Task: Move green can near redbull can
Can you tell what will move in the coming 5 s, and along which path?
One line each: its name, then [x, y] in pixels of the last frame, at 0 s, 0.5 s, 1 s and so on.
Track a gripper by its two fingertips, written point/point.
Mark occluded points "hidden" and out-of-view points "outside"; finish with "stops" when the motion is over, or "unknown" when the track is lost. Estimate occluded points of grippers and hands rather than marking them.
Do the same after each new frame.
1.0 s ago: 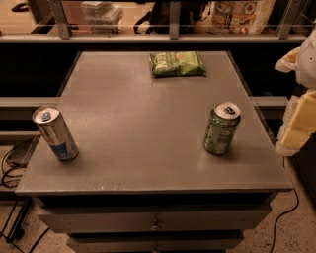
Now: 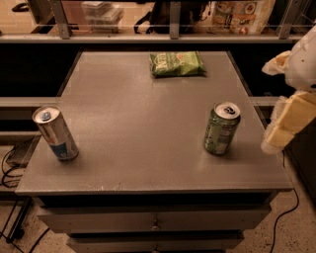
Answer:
green soda can: [222, 128] [222, 128] [222, 128] [223, 129] [230, 129] [263, 122] [239, 119] [213, 116] [190, 111] [168, 107] [150, 103]
robot gripper: [264, 71]/[268, 149] [235, 79]/[236, 150] [213, 88]/[214, 149] [202, 105]/[201, 130] [203, 106]/[202, 118] [198, 101]/[198, 105] [193, 89]/[194, 93] [191, 81]/[192, 93] [191, 72]/[193, 107] [195, 54]/[195, 118] [194, 58]/[188, 123]

